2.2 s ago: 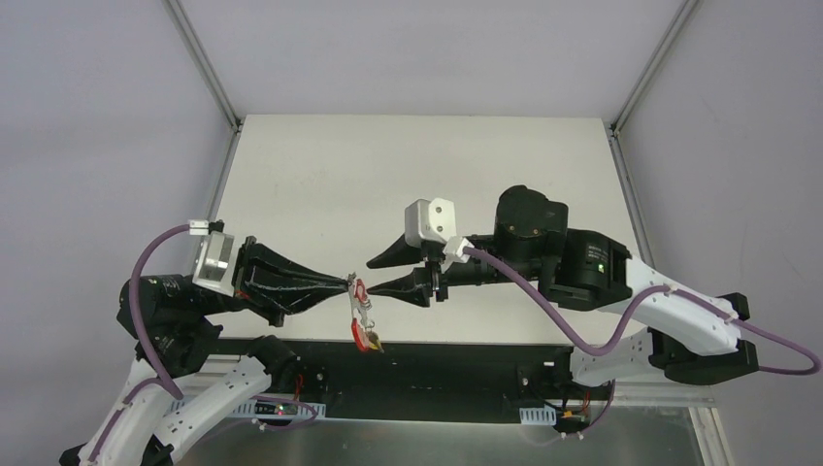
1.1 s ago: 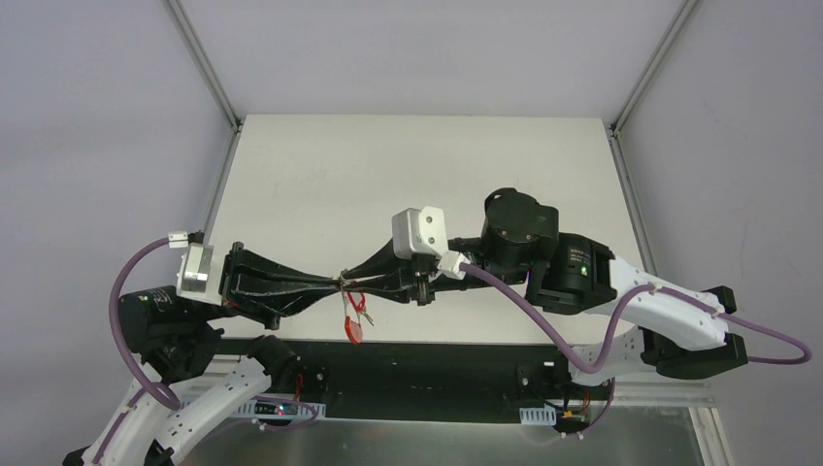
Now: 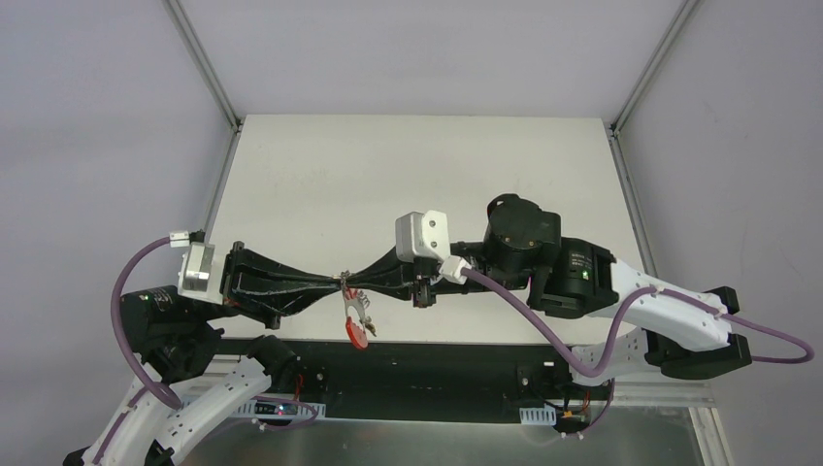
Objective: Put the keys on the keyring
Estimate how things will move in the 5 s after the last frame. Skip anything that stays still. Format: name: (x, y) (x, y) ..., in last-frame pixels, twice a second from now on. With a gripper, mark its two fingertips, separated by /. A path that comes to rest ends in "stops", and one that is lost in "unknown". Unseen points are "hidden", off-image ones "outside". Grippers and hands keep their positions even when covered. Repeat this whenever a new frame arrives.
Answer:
metal keyring holder with red grip: (354, 315) (352, 314) (351, 312) (349, 312) (346, 313) (346, 311) (353, 313) (365, 324) (377, 334) (373, 332) (369, 332)
key with red tag: (348, 293) (355, 285) (356, 283) (354, 287) (352, 294) (352, 293) (363, 290) (379, 306) (389, 317) stops
key with yellow tag: (370, 326) (364, 324) (362, 322) (359, 321) (356, 322) (355, 320) (363, 320) (376, 321) (402, 318) (403, 322) (396, 329)
robot's left gripper: (338, 282)/(338, 283) (339, 281)/(338, 282) (338, 279)/(338, 280) (338, 278)/(338, 279) (335, 280)/(335, 281) (333, 281)/(333, 282) (316, 294)/(314, 309) (367, 276)/(366, 285) (373, 292)/(372, 298) (372, 301)/(370, 306) (370, 306)/(369, 309)
robot's right gripper: (345, 280)/(345, 280) (349, 286)/(349, 281) (353, 289)/(353, 271) (344, 288)/(344, 274) (340, 281)/(340, 279) (338, 278)/(338, 278) (366, 273)/(366, 273) (378, 305)/(378, 305) stops

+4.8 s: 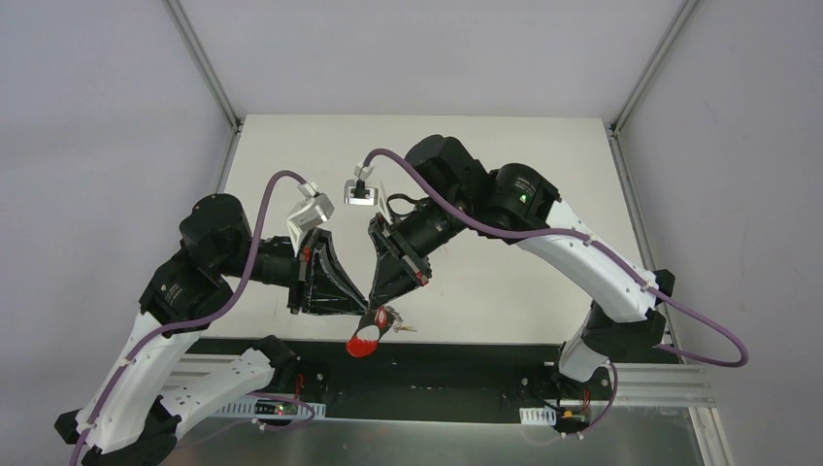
metal keyring holder with red grip: (369, 331) (368, 333) (363, 341) (369, 332) (377, 338) (361, 337) (355, 335) (356, 332) (355, 329) (352, 331) (348, 331)
key with red tag: (382, 318) (383, 317) (384, 317) (383, 319) (383, 319) (371, 321) (362, 317) (354, 311) stops
key with yellow tag: (401, 326) (385, 335) (363, 351) (395, 333) (387, 342) (364, 342) (361, 346) (371, 346) (377, 336) (370, 339) (361, 341)
robot's left gripper: (370, 305)/(370, 308) (374, 303)/(373, 306) (374, 303)/(373, 306) (373, 304)/(373, 306) (373, 305)/(373, 305) (360, 304)/(360, 304) (351, 301)/(351, 302) (342, 297)/(342, 298) stops
robot's right gripper: (372, 304)/(372, 303) (374, 305)/(374, 305) (376, 306)/(376, 306) (374, 307)/(374, 307) (374, 308)/(374, 307) (373, 298)/(375, 287) (380, 314)/(380, 295) (366, 313)/(364, 293) (351, 310)/(350, 297) (347, 299)/(347, 297) (348, 296)/(348, 296)

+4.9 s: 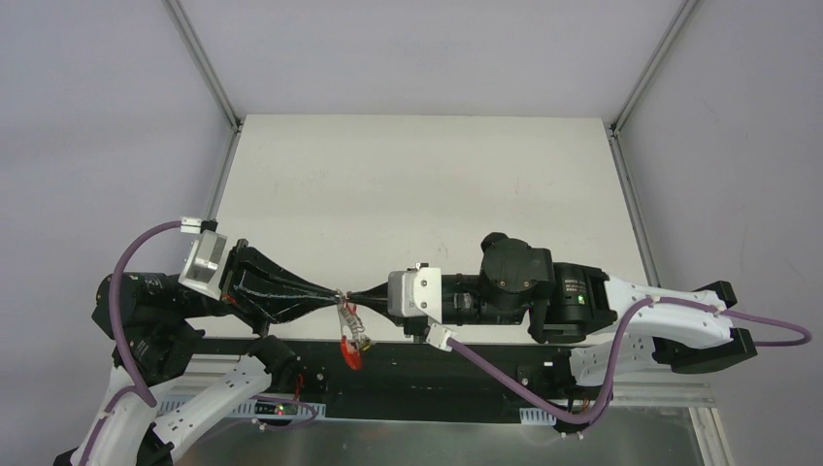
metal keyring holder with red grip: (350, 332) (342, 327) (342, 326) (342, 327) (343, 328) (340, 331) (344, 331) (345, 324) (379, 319) (382, 355) (375, 339)
key with red tag: (351, 308) (350, 308) (348, 306) (347, 306) (346, 306) (350, 303) (346, 312) (352, 310) (390, 310) (403, 336) (391, 328)
key with yellow tag: (364, 342) (348, 333) (356, 325) (349, 330) (346, 337) (355, 332) (359, 339) (350, 331) (383, 326) (390, 393) (369, 354)
robot's left gripper: (338, 296)/(338, 297) (338, 294)/(338, 295) (337, 292)/(337, 293) (337, 292)/(337, 293) (337, 292)/(337, 293) (334, 295)/(334, 296) (334, 295)/(334, 296) (333, 296)/(333, 297) (338, 292)/(334, 310) (372, 292)/(369, 303) (373, 302)/(370, 310)
robot's right gripper: (348, 296)/(348, 295) (348, 298)/(348, 297) (348, 303)/(348, 292) (348, 307)/(348, 291) (342, 302)/(343, 287) (338, 307)/(338, 296) (335, 303)/(335, 301) (339, 292)/(339, 292) (377, 303)/(377, 302) (388, 322)/(388, 322) (378, 312)/(378, 312)

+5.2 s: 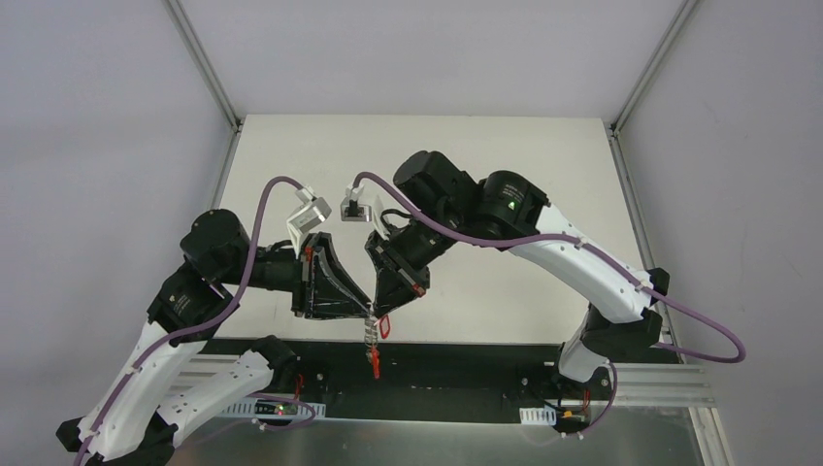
metal keyring holder with red grip: (372, 342) (371, 338) (370, 335) (363, 332) (349, 330) (348, 323) (347, 327) (340, 330) (343, 330) (348, 326) (352, 324)
key with red tag: (385, 326) (384, 324) (382, 322) (372, 305) (358, 305) (354, 305) stops
key with yellow tag: (369, 354) hidden hidden (361, 343) (345, 354) (358, 317) (369, 326) (351, 343) (347, 348) (344, 338) (348, 327)
robot's left gripper: (373, 304)/(371, 310) (374, 305)/(374, 306) (372, 303)/(372, 303) (364, 296)/(364, 296) (346, 293)/(346, 293) (341, 292)/(341, 293) stops
robot's right gripper: (377, 312)/(377, 312) (377, 312)/(377, 312) (374, 310)/(375, 308) (390, 304)/(390, 292) (376, 310)/(376, 293) (362, 303)/(361, 286) (355, 301)/(354, 290) (349, 295)/(349, 294) (349, 296)/(349, 296) (349, 300)/(349, 300) (354, 308)/(353, 296)

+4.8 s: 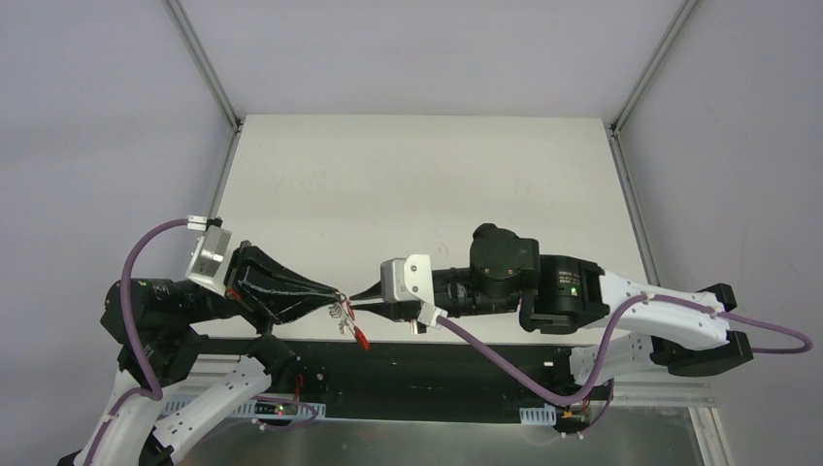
metal keyring holder with red grip: (351, 323) (353, 325) (348, 331) (344, 327) (348, 329) (372, 326) (370, 339) stops
key with red tag: (348, 309) (349, 308) (350, 313) (350, 314) (351, 314) (382, 312) (390, 330) (390, 324) (386, 323) stops
key with yellow tag: (342, 326) (353, 329) (348, 348) (346, 331) (353, 334) (373, 346) (368, 342) hidden (377, 350) (367, 329) (372, 338)
robot's left gripper: (339, 292)/(339, 293) (339, 293)/(339, 293) (338, 294)/(338, 294) (338, 294)/(338, 295) (336, 299)/(335, 299) (334, 301)/(331, 316) (360, 293)/(357, 305) (366, 296)/(364, 306) stops
robot's right gripper: (350, 306)/(349, 300) (356, 304)/(356, 290) (341, 305)/(341, 291) (341, 306)/(341, 294) (338, 301)/(338, 300) (366, 300)/(366, 300) (374, 319)/(374, 318) (374, 310)/(374, 310) (369, 310)/(369, 309) (371, 312)/(371, 311) (372, 315)/(373, 303)

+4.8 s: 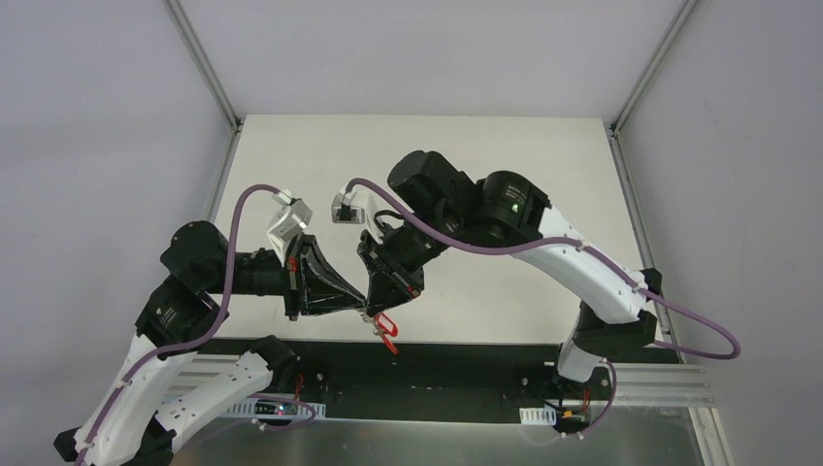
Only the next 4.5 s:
metal keyring holder with red grip: (378, 331) (358, 337) (353, 324) (356, 325) (358, 329) (353, 332) (356, 322) (366, 302) (371, 280) (369, 269)
key with red tag: (386, 323) (371, 315) (366, 312) (363, 312) (361, 312) (361, 313) (361, 300) (362, 279) hidden (372, 260)
key with yellow tag: (375, 332) (365, 350) hidden (345, 315) (364, 326) (370, 344) (368, 338) (371, 317) (370, 303) (358, 279)
robot's left gripper: (367, 300)/(367, 301) (362, 297)/(362, 297) (352, 298)/(352, 299) (349, 298)/(348, 299) (349, 295)/(349, 295) (348, 293)/(348, 293) (348, 289)/(348, 289) (354, 261)/(354, 262) (365, 239)/(365, 240) (367, 237)/(367, 238)
robot's right gripper: (369, 312)/(369, 309) (379, 310)/(380, 292) (371, 320)/(371, 301) (358, 311)/(358, 296) (357, 299)/(357, 298) (356, 303)/(356, 303) (360, 314)/(361, 293) (381, 301)/(391, 264) (396, 312)/(409, 268) (375, 301)/(391, 257)

